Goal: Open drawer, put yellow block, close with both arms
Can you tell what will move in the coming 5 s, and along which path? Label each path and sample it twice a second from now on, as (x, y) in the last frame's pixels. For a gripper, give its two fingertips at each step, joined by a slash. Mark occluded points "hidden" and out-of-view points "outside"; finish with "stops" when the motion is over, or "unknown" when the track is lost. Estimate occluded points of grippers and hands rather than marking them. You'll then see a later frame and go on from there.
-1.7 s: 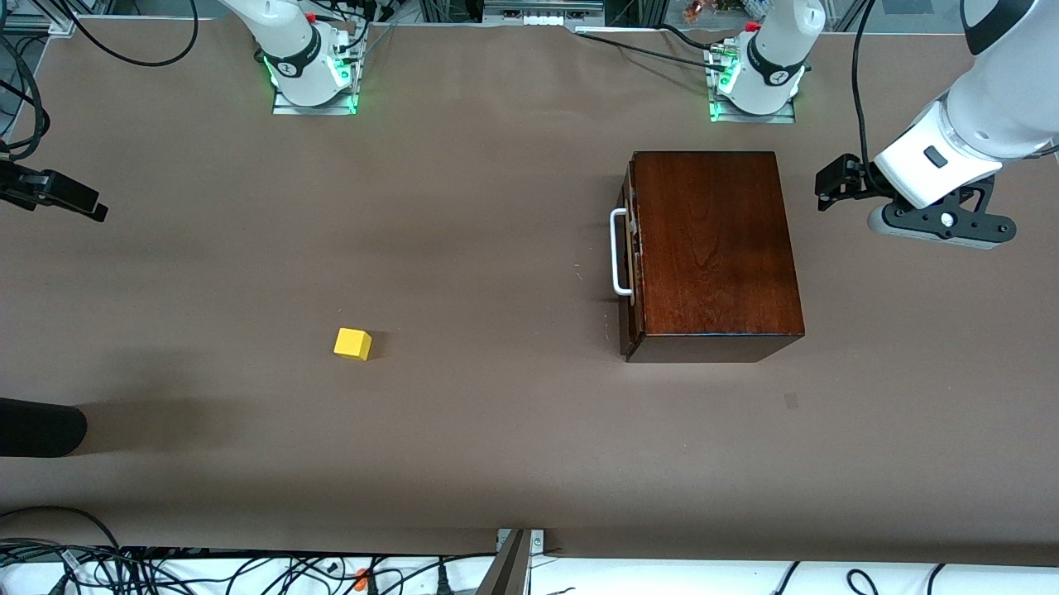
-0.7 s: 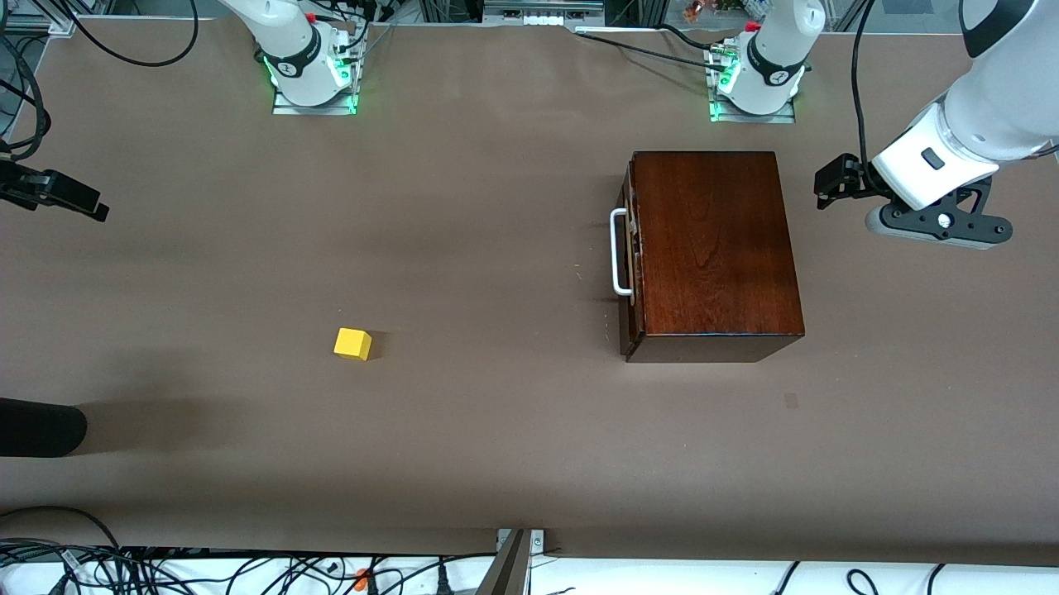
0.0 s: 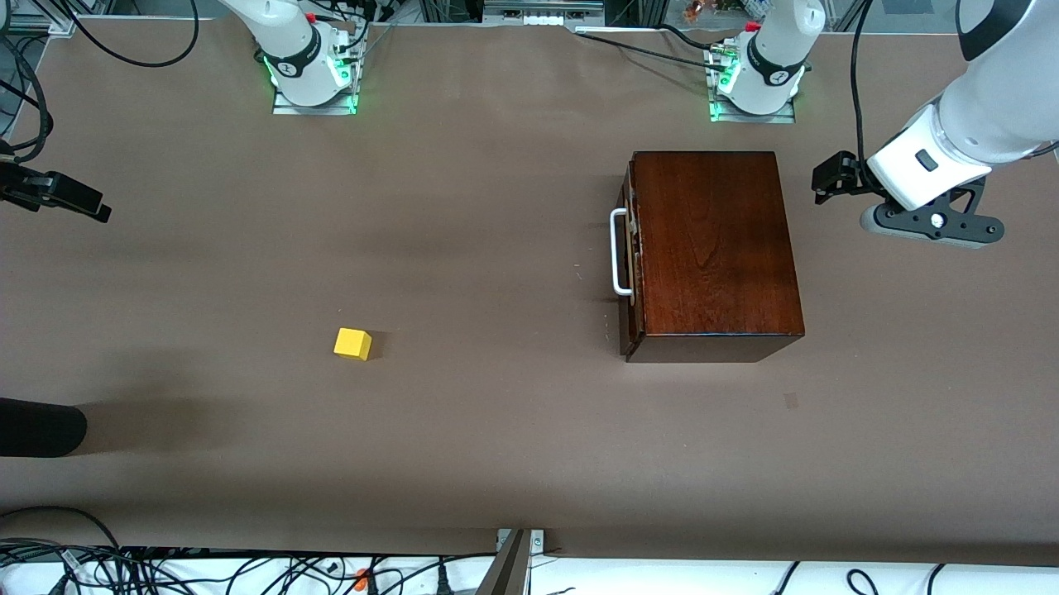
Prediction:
robot's left gripper: (820, 197)/(887, 207) (758, 173)/(820, 192) (619, 223)/(670, 249) (583, 248)/(631, 271) (566, 244)/(615, 256) (574, 258)/(620, 261) (579, 260)/(624, 260) (576, 259)/(620, 258) (565, 258)/(610, 258) (560, 260)/(606, 258) (554, 260)/(599, 258)
robot's right gripper: (41, 205)/(105, 216) (47, 208)/(111, 218) (49, 208)/(112, 218) (74, 217)/(136, 225) (98, 226)/(160, 232) (93, 225)/(155, 232) (84, 224)/(146, 231) (74, 223)/(136, 231) (74, 223)/(136, 231) (96, 225)/(159, 230) (135, 259)/(193, 269)

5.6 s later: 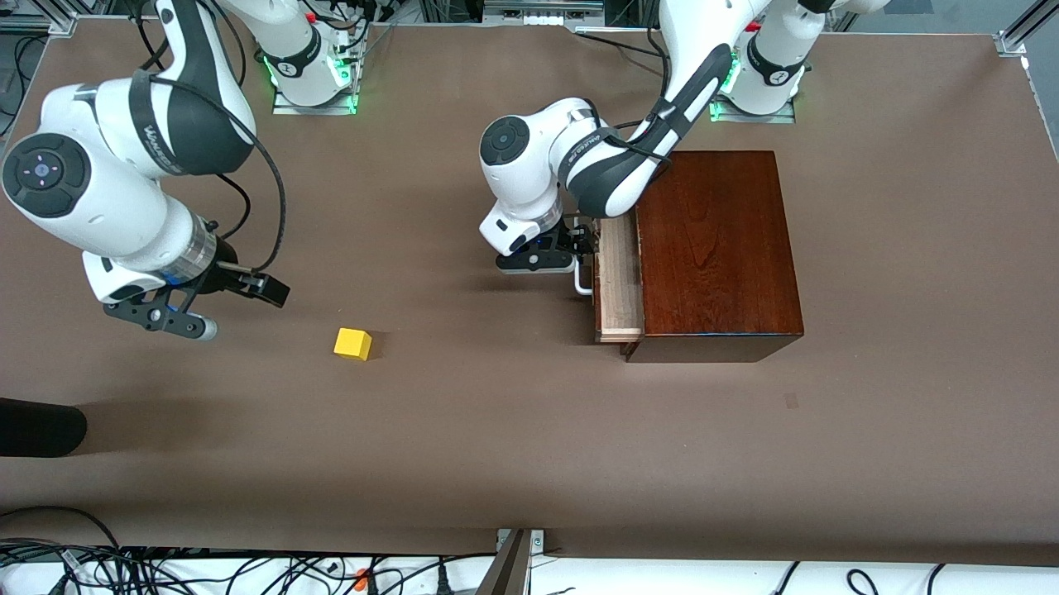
yellow block: (352, 344) (352, 344) (352, 344) (352, 344) (352, 344) (352, 344) (352, 344) (352, 344) (336, 324) (310, 252) (400, 202)
robot's left gripper: (533, 259)/(578, 258) (524, 259)/(569, 258) (519, 259)/(565, 258) (515, 251)/(561, 251) (541, 228)/(592, 231) (657, 226)/(717, 241) (776, 215)/(842, 231) (859, 215)/(928, 223) (854, 197)/(922, 205) (855, 197)/(924, 205) (863, 199)/(931, 206)
robot's right gripper: (225, 287)/(279, 302) (259, 305)/(309, 324) (283, 305)/(329, 323) (308, 309)/(353, 321) (323, 325)/(365, 335) (320, 339)/(362, 348) (326, 352)/(369, 358) (338, 359)/(362, 362) (327, 348)/(353, 351) (276, 264)/(306, 271) (374, 207)/(396, 229)

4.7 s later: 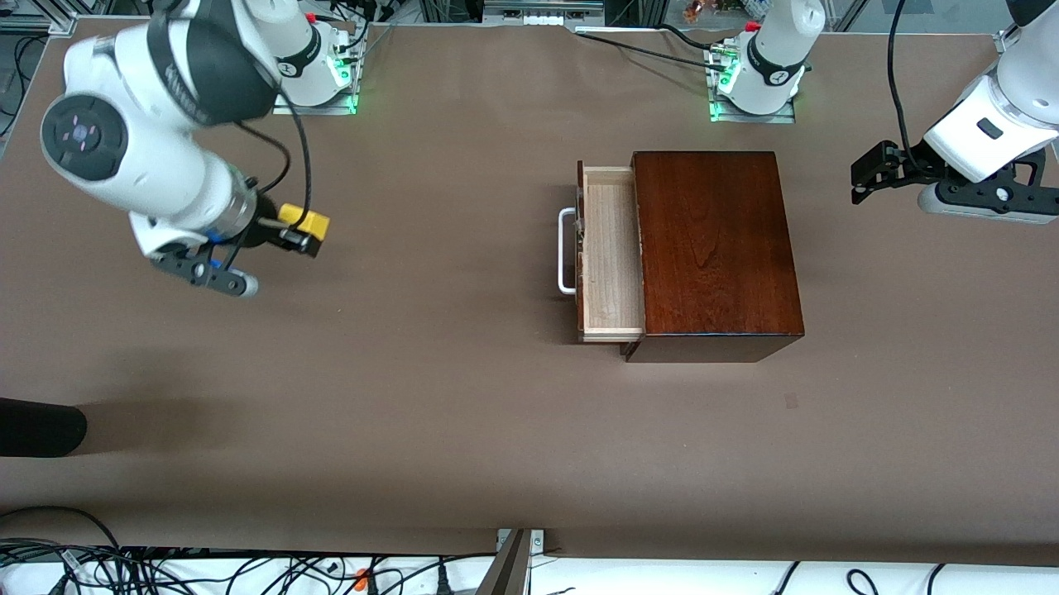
yellow block: (303, 225) (441, 203) (573, 208) (615, 210) (607, 229) (606, 238) stops
robot's left gripper: (856, 198)/(925, 206) (864, 199)/(932, 206) (864, 199)/(932, 206) (864, 199)/(932, 206) (864, 199)/(932, 206) (860, 197)/(928, 204) (850, 196)/(917, 204) (835, 188)/(899, 197) (770, 184)/(825, 211) (659, 173)/(693, 217) (582, 201)/(585, 250)
robot's right gripper: (285, 238)/(315, 250) (417, 204)/(436, 229) (557, 204)/(565, 231) (599, 202)/(602, 230) (592, 219)/(594, 246) (591, 223)/(593, 251) (585, 209)/(586, 258) (452, 208)/(473, 262) (242, 241)/(290, 274) (126, 222)/(185, 237) (80, 208)/(144, 214)

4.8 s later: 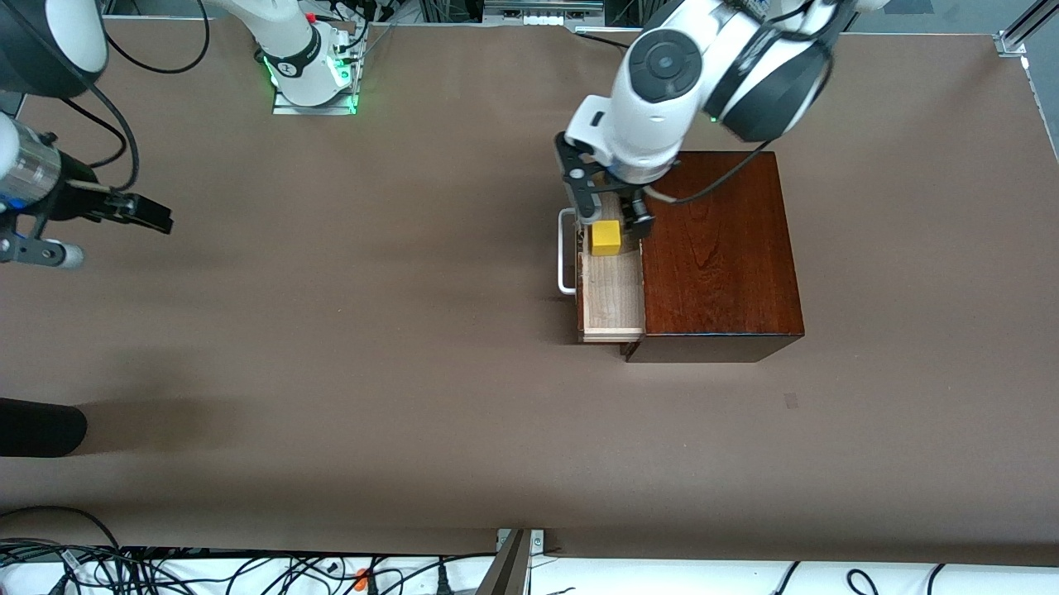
yellow block: (606, 238) (606, 238) (608, 238) (623, 238) (634, 238) hidden hidden hidden hidden hidden hidden
wooden drawer with white handle: (645, 253) (645, 253) (648, 253) (663, 253) (679, 253) (695, 253) stops
robot's left gripper: (609, 182)/(626, 231) (551, 211)/(545, 256) (550, 220)/(540, 263) (558, 222)/(549, 265) (587, 226)/(581, 270) (602, 232)/(596, 277) (608, 232)/(601, 278) (605, 226)/(602, 274) (659, 177)/(690, 225) (751, 204)/(811, 235) (848, 229)/(919, 234)
robot's right gripper: (102, 216)/(165, 226) (52, 201)/(117, 205) stops

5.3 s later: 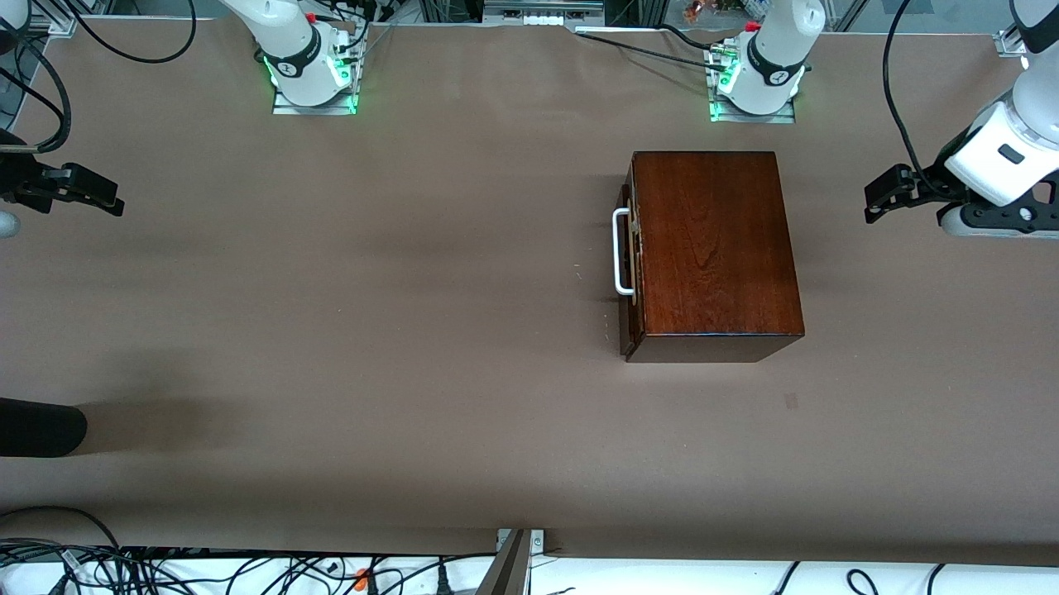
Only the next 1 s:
robot's right gripper: (52, 207)/(118, 210) (52, 207)/(118, 210) (83, 219)/(149, 219)

